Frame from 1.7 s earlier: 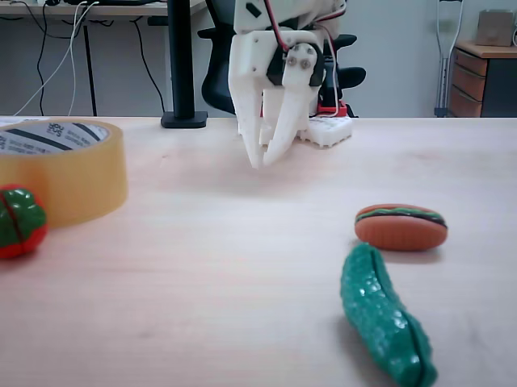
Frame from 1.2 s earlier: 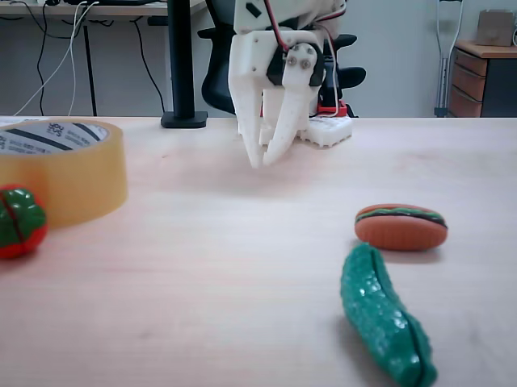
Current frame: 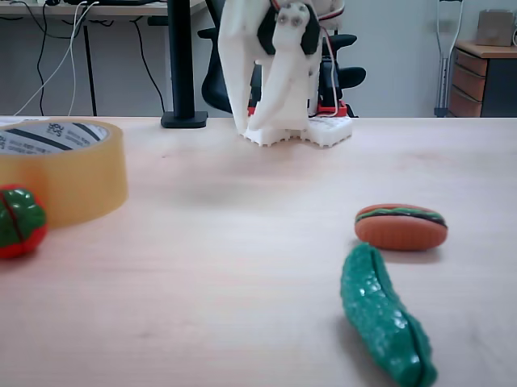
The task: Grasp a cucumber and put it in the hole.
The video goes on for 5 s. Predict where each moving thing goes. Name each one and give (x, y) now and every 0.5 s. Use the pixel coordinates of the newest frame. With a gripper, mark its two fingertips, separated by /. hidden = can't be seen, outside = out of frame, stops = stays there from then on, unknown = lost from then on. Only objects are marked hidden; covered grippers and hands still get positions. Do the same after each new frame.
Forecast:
green toy cucumber: (386, 318) (386, 318) (386, 318) (386, 318) (387, 318) (386, 318) (391, 318) (384, 310) (286, 226) (99, 102) (19, 65)
white robot gripper: (242, 133)/(252, 129) (258, 135)/(292, 130) (275, 137)/(333, 131) (317, 211)/(482, 188) (339, 296)/(515, 247) (340, 338)/(503, 321) (352, 347)/(449, 348) (354, 348)/(419, 349) (252, 257)/(314, 265) (65, 130)/(106, 139) (6, 92)/(18, 103)

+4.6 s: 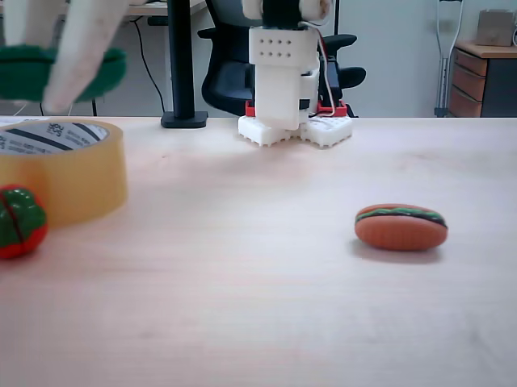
green toy cucumber: (53, 74) (10, 62) hidden hidden hidden hidden hidden hidden hidden hidden hidden
white robot gripper: (19, 103)/(53, 110) (3, 90)/(9, 101) (3, 79)/(26, 79) (7, 70)/(60, 54) outside outside (127, 35)/(244, 13) (187, 83)/(292, 75) (207, 115)/(311, 111) (233, 134)/(279, 143) (239, 152)/(263, 153)

